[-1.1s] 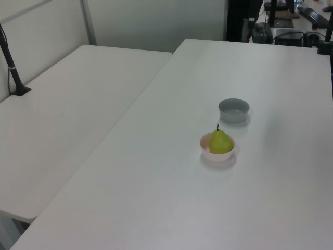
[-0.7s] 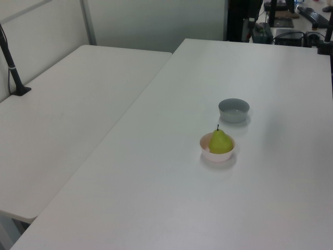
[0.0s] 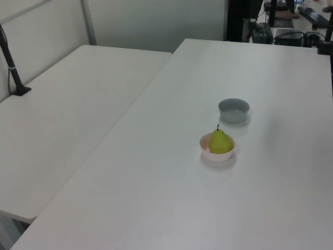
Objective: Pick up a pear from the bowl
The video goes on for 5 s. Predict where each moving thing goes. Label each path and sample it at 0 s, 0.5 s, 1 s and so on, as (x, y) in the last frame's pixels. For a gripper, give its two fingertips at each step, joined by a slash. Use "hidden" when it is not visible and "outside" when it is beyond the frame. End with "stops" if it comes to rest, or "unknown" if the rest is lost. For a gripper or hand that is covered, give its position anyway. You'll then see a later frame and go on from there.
green pear: (221, 142) (221, 142) (221, 142) (221, 142) (221, 142) (221, 142) (220, 142) (221, 136) (229, 110) (236, 77) (240, 56)
gripper: (254, 21)/(251, 29) (248, 33)/(255, 42) (245, 48)/(253, 57) (230, 85)/(230, 97) (220, 116)/(219, 129) (220, 128)/(220, 142) (220, 134)/(221, 142) (221, 129)/(221, 137) (230, 101)/(230, 108) (238, 69)/(236, 75) (241, 44)/(240, 49)

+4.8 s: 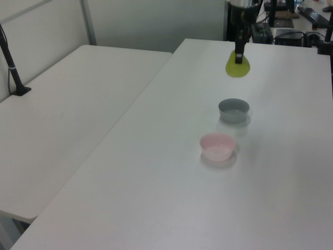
green pear: (238, 65) (243, 47) (240, 47) (236, 65) (235, 79) (234, 83) stops
gripper: (239, 57)/(238, 62) (244, 39)/(244, 44) (242, 41)/(241, 46) (238, 59)/(236, 64) (236, 74)/(234, 79) (235, 78)/(233, 84) (236, 72)/(232, 81) (243, 55)/(239, 63) (252, 42)/(245, 49) (255, 37)/(247, 44) (250, 32)/(247, 40)

